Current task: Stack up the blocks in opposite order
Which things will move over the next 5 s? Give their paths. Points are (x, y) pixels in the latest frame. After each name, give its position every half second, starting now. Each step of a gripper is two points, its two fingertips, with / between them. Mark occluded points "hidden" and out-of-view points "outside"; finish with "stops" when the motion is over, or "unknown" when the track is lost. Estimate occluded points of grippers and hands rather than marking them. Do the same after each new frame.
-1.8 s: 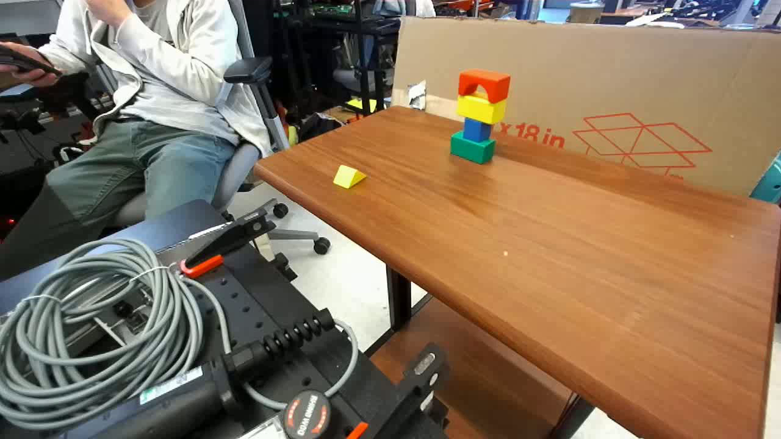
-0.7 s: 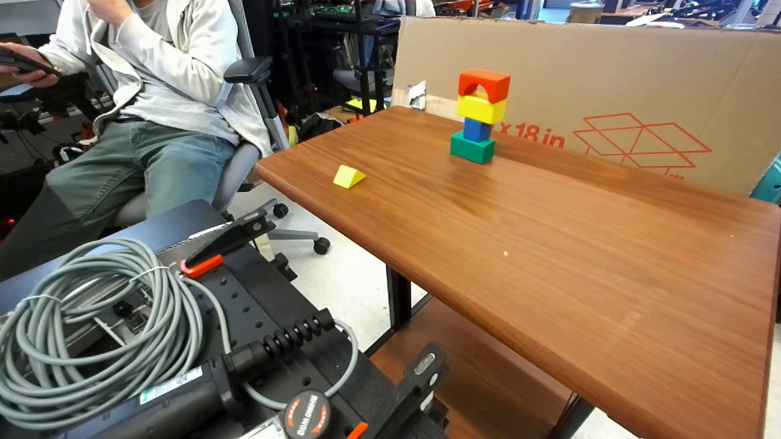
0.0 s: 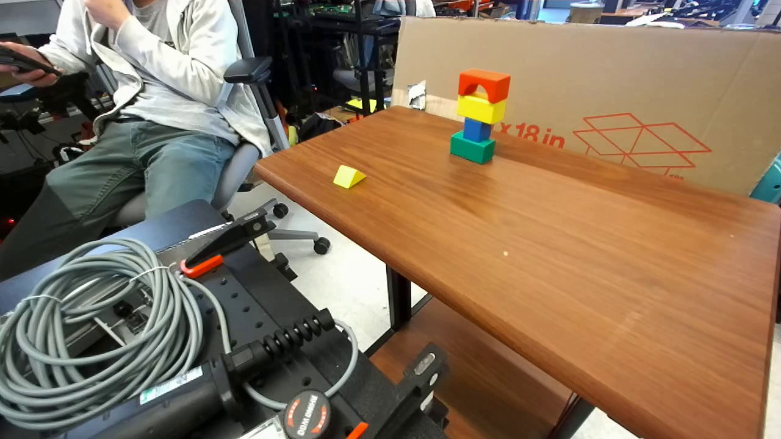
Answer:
orange arch block: (483, 85) (483, 85) (483, 85) (483, 85) (483, 85) (483, 85) (483, 85) (483, 85) (483, 85) (481, 87) (469, 95)
gripper: outside outside outside outside (482, 10)/(404, 8) (502, 51)/(438, 42) (514, 48)/(455, 38) (516, 60)/(462, 49) (513, 79)/(461, 69) (509, 90)/(465, 84) (505, 86)/(468, 82)

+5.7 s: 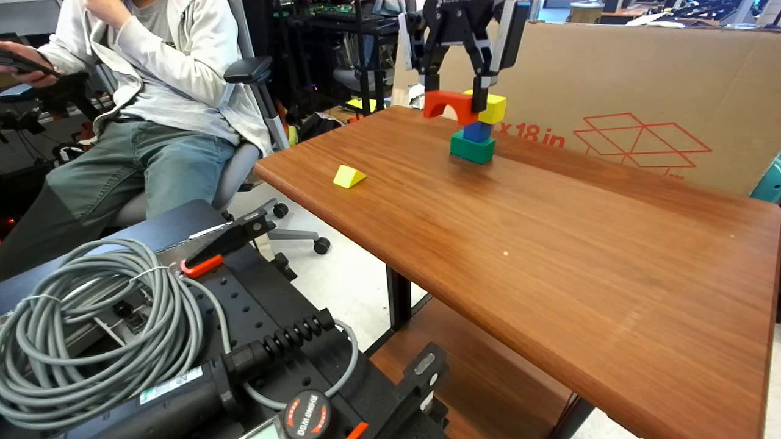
orange arch block: (451, 106) (446, 138) (440, 171) (437, 188) stops
gripper: (477, 113)/(435, 109) (464, 174)/(424, 162) (458, 196)/(419, 183) (464, 197)/(416, 181) (486, 148)/(428, 132) (495, 89)/(439, 75) (499, 92)/(445, 77) (499, 100)/(448, 85) (500, 106)/(449, 91) (497, 111)/(456, 98) (498, 112)/(463, 102)

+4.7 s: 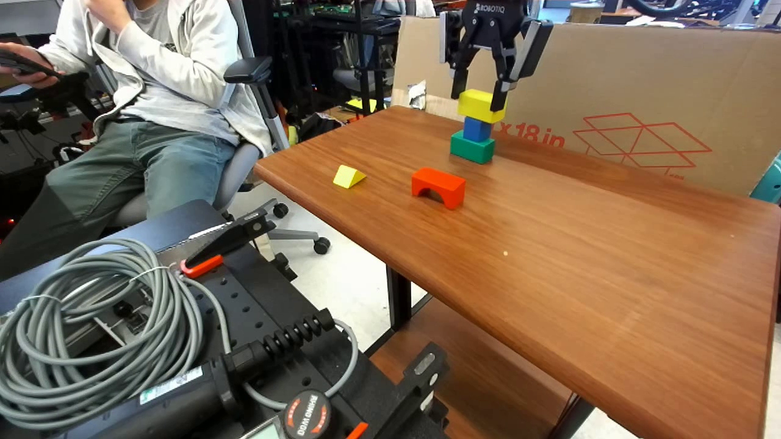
yellow rectangular block: (482, 106) (484, 102) (477, 108) (458, 131) (447, 152) (443, 166) stops
gripper: (494, 112)/(460, 101) (500, 111)/(464, 101) (497, 104)/(455, 97) (476, 136)/(431, 125) (461, 163)/(418, 149) (458, 172)/(416, 158) (460, 180)/(418, 164) (462, 178)/(415, 161) (487, 150)/(424, 132) (522, 96)/(457, 84) (517, 109)/(459, 97)

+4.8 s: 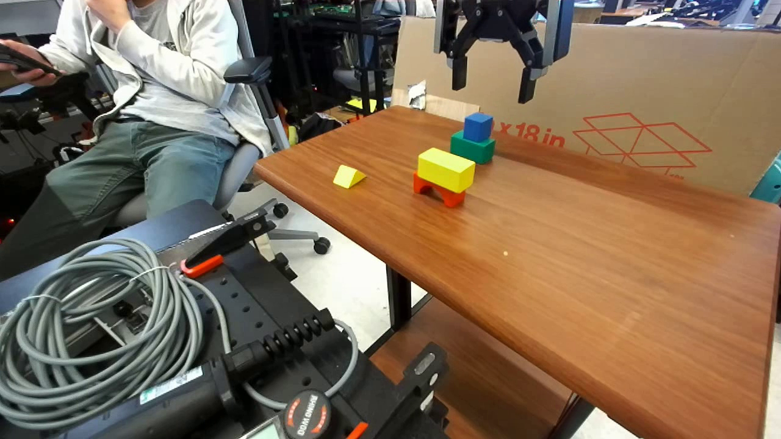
blue cube: (477, 127) (477, 127) (477, 127) (477, 122) (464, 116) (446, 121) (442, 140) (445, 142) (446, 145) stops
gripper: (522, 102)/(461, 91) (511, 118)/(457, 105) (492, 142)/(457, 132) (486, 133)/(468, 128) (473, 129)/(454, 124) (456, 134)/(435, 129) (452, 158)/(430, 150) (455, 158)/(433, 151) (456, 161)/(434, 153) (458, 165)/(431, 156) (490, 151)/(427, 132)

